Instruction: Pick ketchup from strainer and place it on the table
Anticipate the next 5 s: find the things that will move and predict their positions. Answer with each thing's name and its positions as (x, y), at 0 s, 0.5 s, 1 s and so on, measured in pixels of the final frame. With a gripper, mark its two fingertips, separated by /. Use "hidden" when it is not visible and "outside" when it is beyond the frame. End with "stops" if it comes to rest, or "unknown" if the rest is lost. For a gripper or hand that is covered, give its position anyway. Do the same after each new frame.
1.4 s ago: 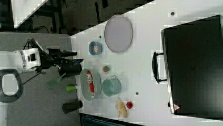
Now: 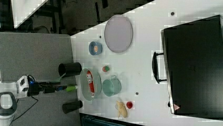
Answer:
red ketchup bottle: (91, 83) (91, 83) (91, 83) (91, 83) (92, 84) (92, 81) (81, 80) (69, 78) (80, 66) (97, 57) (114, 61)
black robot gripper: (67, 87)/(61, 83) (75, 87)/(70, 85) (84, 87)/(79, 86) (91, 87)/(86, 87) (95, 86)/(91, 86) (95, 84)/(92, 84) (85, 83)/(82, 83) (75, 82)/(70, 82) (85, 71)/(81, 71) (102, 62)/(98, 62) (119, 68)/(114, 67)

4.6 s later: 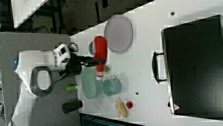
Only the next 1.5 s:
red ketchup bottle: (100, 56) (115, 62) (130, 68) (137, 72)
black robot gripper: (105, 62)/(101, 62) (120, 68)/(116, 68) (134, 74)/(130, 74) (139, 79)/(135, 77)

